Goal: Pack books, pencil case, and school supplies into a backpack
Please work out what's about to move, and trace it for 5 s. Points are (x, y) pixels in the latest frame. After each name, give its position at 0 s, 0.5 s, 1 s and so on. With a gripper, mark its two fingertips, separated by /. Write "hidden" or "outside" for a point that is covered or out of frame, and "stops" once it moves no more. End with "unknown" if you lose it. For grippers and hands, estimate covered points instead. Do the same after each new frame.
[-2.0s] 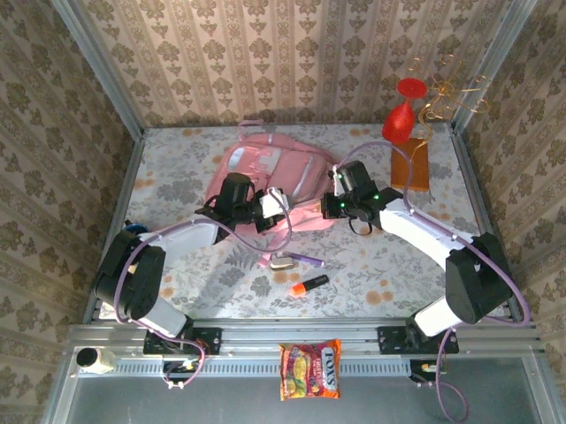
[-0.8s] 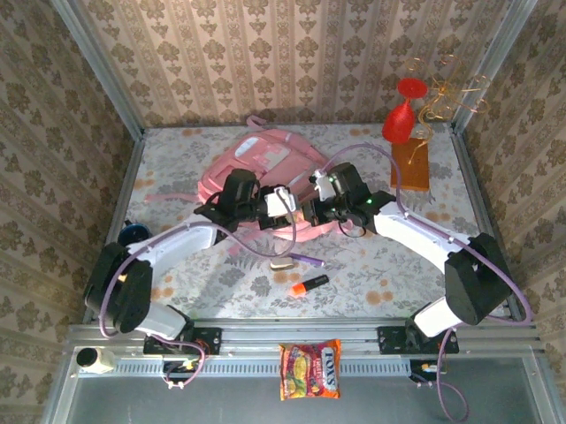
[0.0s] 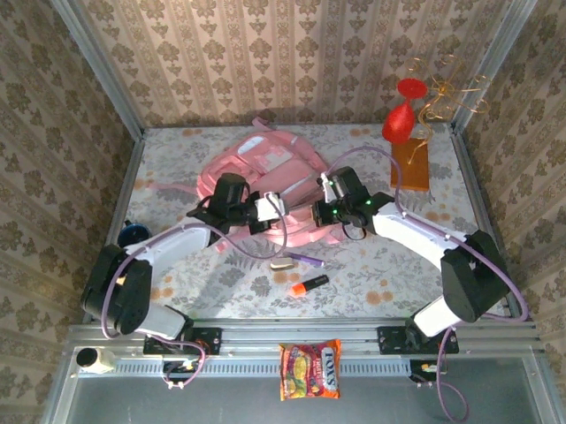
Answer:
pink backpack: (266, 186) (265, 188) (264, 189) (263, 190) (257, 191) (252, 192) (252, 192) (252, 192) (253, 194) stops
small beige stapler: (282, 263) (282, 264) (282, 266) (281, 267) (280, 268) (279, 269) (279, 269) (279, 269) (278, 271) (277, 275) (277, 276)
purple pen: (303, 259) (302, 261) (301, 264) (300, 266) (298, 268) stops
left gripper: (283, 215)/(282, 218) (285, 215)/(284, 219) (287, 216)/(286, 219) (288, 216)/(287, 220) (273, 215)/(273, 219) (264, 216)/(264, 219) (265, 216)/(265, 219) (266, 216)/(266, 219) (275, 218)/(275, 221) (286, 219)/(286, 223) (281, 216)/(281, 220)
right gripper: (312, 212)/(313, 216) (307, 213)/(308, 217) (301, 213)/(302, 218) (296, 214)/(297, 218) (307, 201)/(308, 208) (305, 196)/(308, 207) (295, 207)/(300, 218) (293, 213)/(296, 221) (293, 217)/(294, 221) (291, 218)/(293, 222) (287, 217)/(288, 222)

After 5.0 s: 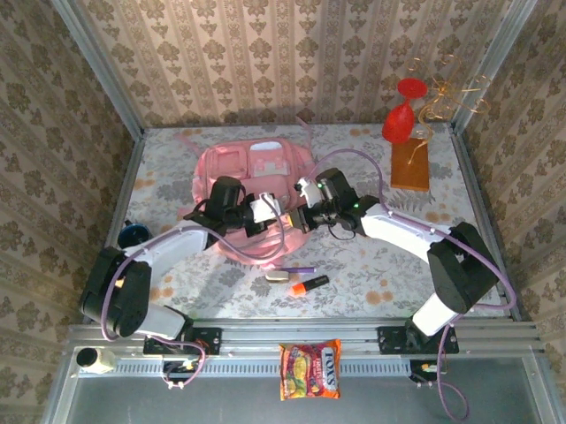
pink backpack: (254, 198) (250, 196) (250, 196) (251, 196) (251, 194) (257, 194) (257, 194) (266, 189) (280, 180) (281, 177) (280, 175)
left gripper: (281, 216)/(281, 220) (270, 215)/(270, 218) (264, 213)/(264, 217) (262, 211)/(262, 214) (261, 208)/(261, 212) (260, 209)/(260, 213) (261, 209)/(261, 213) (261, 206)/(261, 210) (261, 198)/(260, 203) (262, 187)/(261, 197) (270, 190)/(267, 202)
right gripper: (287, 217)/(288, 222) (292, 206)/(293, 210) (297, 191)/(298, 196) (299, 183)/(300, 188) (298, 179)/(299, 184) (333, 176)/(333, 188) (312, 167)/(313, 178) (321, 173)/(322, 177) (327, 183)/(328, 188) (308, 188)/(309, 193) (302, 190)/(303, 194)

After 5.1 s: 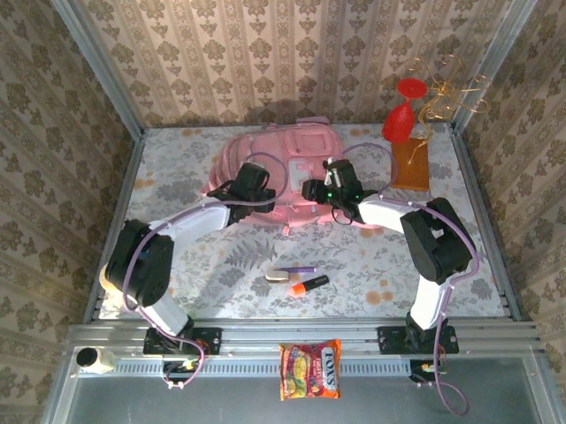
left gripper: (273, 193)/(270, 205) (279, 191)/(276, 200) (267, 190)/(264, 195) (248, 191)/(247, 195) (248, 191)/(247, 195) (252, 198)/(251, 202) (256, 200)/(255, 204) (259, 201)/(258, 205) stops
right gripper: (302, 189)/(303, 193) (303, 186)/(304, 191) (303, 186)/(304, 191) (304, 186)/(305, 191) (306, 184)/(307, 188) (308, 170)/(309, 175) (310, 180)/(311, 184) (312, 194)/(312, 199) (318, 197)/(318, 201) (326, 183)/(326, 189) (332, 183)/(331, 195)

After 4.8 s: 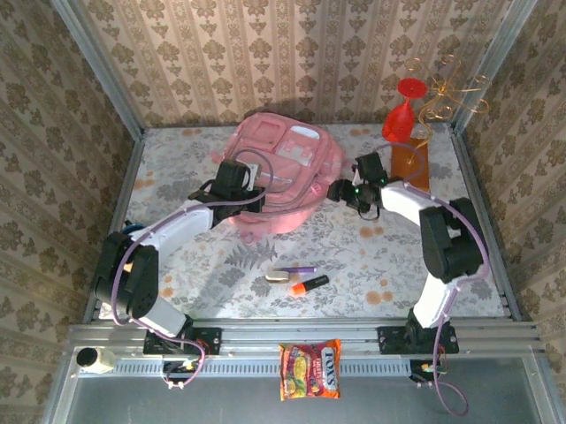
left gripper: (263, 199)/(262, 203) (260, 200)/(259, 205) (257, 202)/(256, 206) (260, 205)/(259, 209) (263, 207)/(262, 212) (249, 201)/(248, 206) (245, 194)/(244, 205) (257, 188)/(255, 198) (278, 180)/(275, 186) (291, 173)/(288, 177) (276, 166)/(274, 170)
right gripper: (330, 185)/(329, 197) (335, 179)/(334, 191) (340, 173)/(339, 184) (338, 180)/(337, 191) (318, 214)/(318, 220) (332, 208)/(332, 212) (339, 204)/(339, 209) (338, 205)/(338, 209) (337, 206)/(337, 211) (333, 205)/(333, 214) (284, 256)/(293, 269)

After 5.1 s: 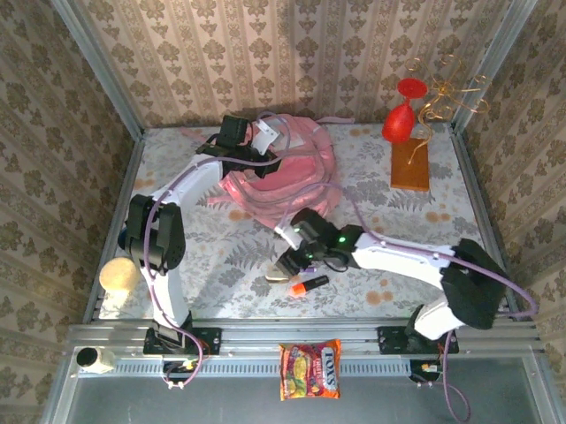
small beige stapler: (277, 276) hidden (291, 201) (292, 182) (284, 169) stops
purple pen: (294, 269) (294, 269) (294, 269) (294, 269) (294, 269) (294, 269) hidden (293, 263) (296, 227) (298, 174) (292, 170)
left gripper: (274, 165)/(272, 169) (274, 165)/(272, 169) (274, 162)/(272, 166) (277, 157)/(275, 160) (279, 152)/(277, 156) stops
right gripper: (277, 264)/(287, 277) (265, 279)/(279, 286) (284, 208)/(289, 221) (291, 174)/(293, 187) (292, 161)/(291, 173) (283, 212)/(289, 227) (282, 278)/(296, 287) (287, 263)/(294, 269) (294, 225)/(298, 233) (298, 176)/(298, 185) (282, 211)/(287, 224)

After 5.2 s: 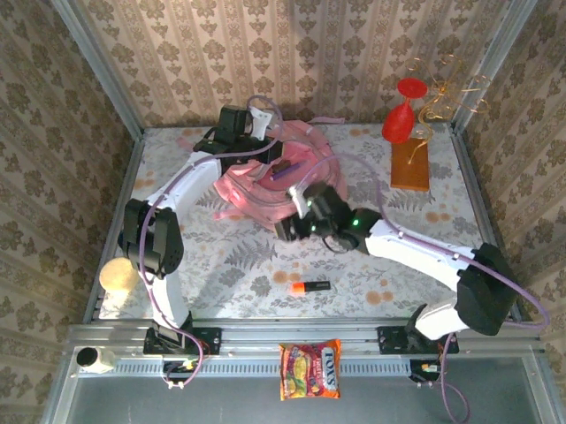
pink backpack: (280, 178) (280, 178) (280, 178) (280, 178) (280, 180) (279, 185) (277, 190) (275, 194) stops
orange and black highlighter: (311, 286) (311, 286) (310, 288) (309, 234) (307, 181) (303, 186) (300, 191) hidden hidden hidden hidden
left gripper: (279, 150)/(278, 154) (279, 150)/(278, 154) (280, 151)/(278, 154) (282, 152)/(280, 156) (286, 160)/(284, 164) (292, 174)/(290, 178) (298, 189)/(296, 192) (307, 192)/(302, 203) (292, 196)/(288, 220) (265, 202)/(264, 234) (268, 201)/(265, 228)
right gripper: (276, 224)/(282, 239) (299, 284)/(302, 302) (306, 285)/(306, 300) (306, 228)/(306, 238) (310, 174)/(309, 184) (320, 180)/(319, 190) (330, 185)/(328, 196) (332, 176)/(331, 188) (330, 174)/(330, 190) (327, 190)/(328, 207) (326, 195)/(327, 212)

